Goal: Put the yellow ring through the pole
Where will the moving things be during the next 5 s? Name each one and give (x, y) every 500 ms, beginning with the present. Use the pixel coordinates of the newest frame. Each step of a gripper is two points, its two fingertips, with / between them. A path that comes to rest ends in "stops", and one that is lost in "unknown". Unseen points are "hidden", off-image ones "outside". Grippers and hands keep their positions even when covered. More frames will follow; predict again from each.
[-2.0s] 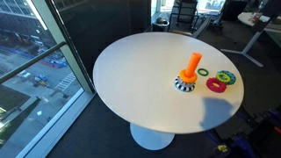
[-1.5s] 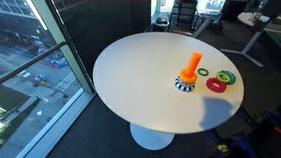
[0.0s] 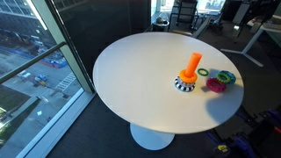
gripper: (254, 33)/(236, 37) (238, 44)/(221, 48) (238, 46)/(221, 50) (240, 49)/(224, 51) (237, 60)/(221, 61) (235, 68)/(220, 71) (238, 71)/(223, 75) (237, 73)/(222, 76) (235, 73)/(220, 77) (232, 74)/(218, 78) (232, 76)/(218, 79)

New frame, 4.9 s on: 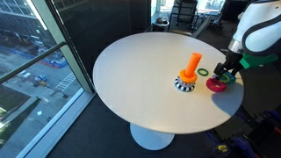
yellow ring: (223, 78) (223, 78) (221, 74) (220, 61) (215, 49) (209, 43) (205, 47) (204, 51) (203, 53) (200, 53) (197, 54)
gripper: (232, 75)/(218, 79) (232, 77)/(218, 80) (228, 77)/(217, 79) (226, 63)/(214, 65) (222, 52)/(210, 53) (216, 47)/(203, 47) (213, 50)/(200, 51) (212, 53)/(200, 55) (210, 56)/(198, 57) (207, 54)/(195, 56) (204, 56)/(192, 58)

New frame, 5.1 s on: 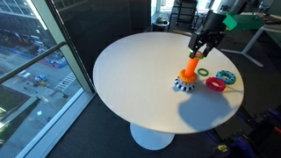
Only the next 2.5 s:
yellow ring: (197, 55) (195, 58) (190, 72) stops
gripper: (204, 57)/(192, 58) (204, 56)/(192, 58) (208, 54)/(193, 58) (217, 49)/(201, 54) (242, 37)/(225, 42) (268, 20)/(249, 24)

